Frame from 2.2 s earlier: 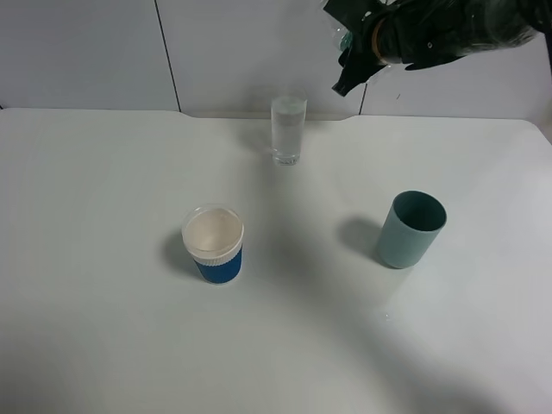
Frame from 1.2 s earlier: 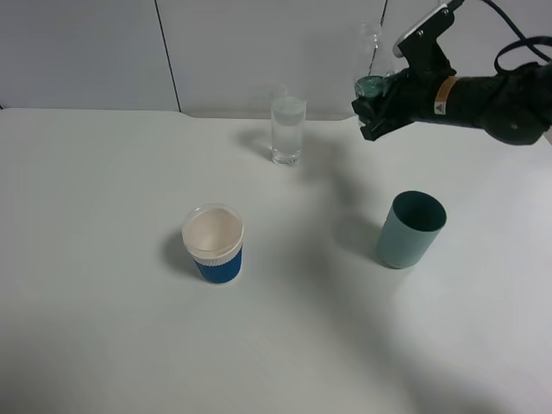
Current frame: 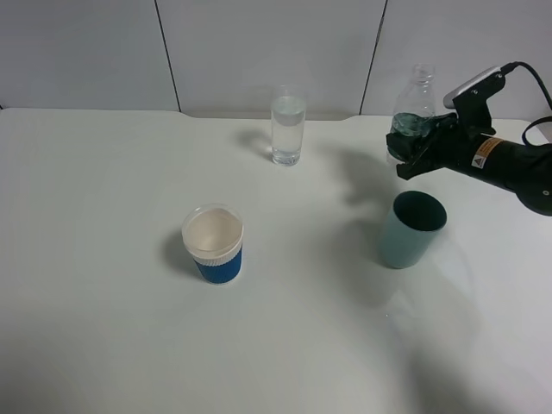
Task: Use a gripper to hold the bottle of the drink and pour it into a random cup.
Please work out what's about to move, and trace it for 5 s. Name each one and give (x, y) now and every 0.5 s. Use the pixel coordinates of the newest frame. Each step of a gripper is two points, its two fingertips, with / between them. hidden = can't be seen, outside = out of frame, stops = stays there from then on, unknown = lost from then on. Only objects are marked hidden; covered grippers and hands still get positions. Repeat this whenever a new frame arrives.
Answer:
clear plastic bottle with green label: (412, 121) (421, 123) (430, 126) (434, 129) (431, 133) (428, 136) stops
black robot gripper: (388, 141)/(417, 126) (397, 142)/(426, 128) (405, 143)/(435, 129) (408, 143)/(439, 131) (403, 144)/(437, 132) (399, 145)/(435, 132) (409, 121)/(440, 113) (427, 82)/(451, 80) outside outside outside

